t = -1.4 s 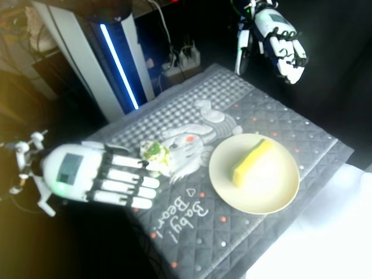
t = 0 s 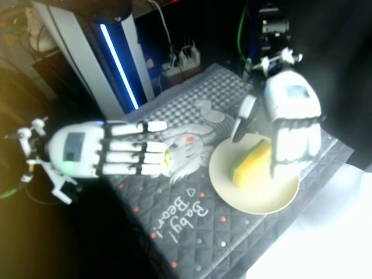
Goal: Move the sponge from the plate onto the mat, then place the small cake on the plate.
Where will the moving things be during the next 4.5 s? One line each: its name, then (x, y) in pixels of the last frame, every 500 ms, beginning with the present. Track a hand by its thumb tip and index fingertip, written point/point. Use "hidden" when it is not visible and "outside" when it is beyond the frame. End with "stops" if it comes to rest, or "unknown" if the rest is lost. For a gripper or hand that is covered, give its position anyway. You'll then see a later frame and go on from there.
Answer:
yellow sponge: (253, 163) (251, 138) (250, 114) (231, 97) (217, 101) (210, 101) (207, 99) stops
left robot hand: (134, 133)/(167, 126) (134, 134)/(167, 126) (134, 135)/(167, 127) (134, 137)/(168, 132) (139, 138)/(174, 140) (149, 143)/(183, 142) (154, 149)/(182, 147) (171, 147)/(193, 146) (230, 145)/(251, 141) (252, 153)/(272, 151)
right robot hand: (234, 141)/(277, 178) (238, 121)/(267, 150) (242, 101)/(257, 121) (227, 83)/(236, 105) (209, 89)/(230, 116) (213, 75)/(252, 93) (219, 64)/(267, 74) (218, 65)/(265, 76) (218, 68)/(263, 80) (216, 71)/(258, 83)

